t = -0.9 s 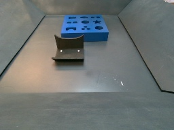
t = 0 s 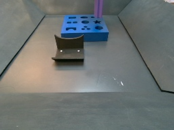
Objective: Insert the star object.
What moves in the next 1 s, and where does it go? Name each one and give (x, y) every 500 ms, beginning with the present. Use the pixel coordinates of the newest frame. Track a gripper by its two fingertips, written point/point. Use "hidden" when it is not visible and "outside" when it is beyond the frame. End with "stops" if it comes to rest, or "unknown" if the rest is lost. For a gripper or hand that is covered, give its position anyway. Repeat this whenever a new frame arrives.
purple star peg: (98, 8) (98, 11) (98, 12)
robot gripper: outside (95, 1)/(103, 1) (94, 10)/(102, 10)

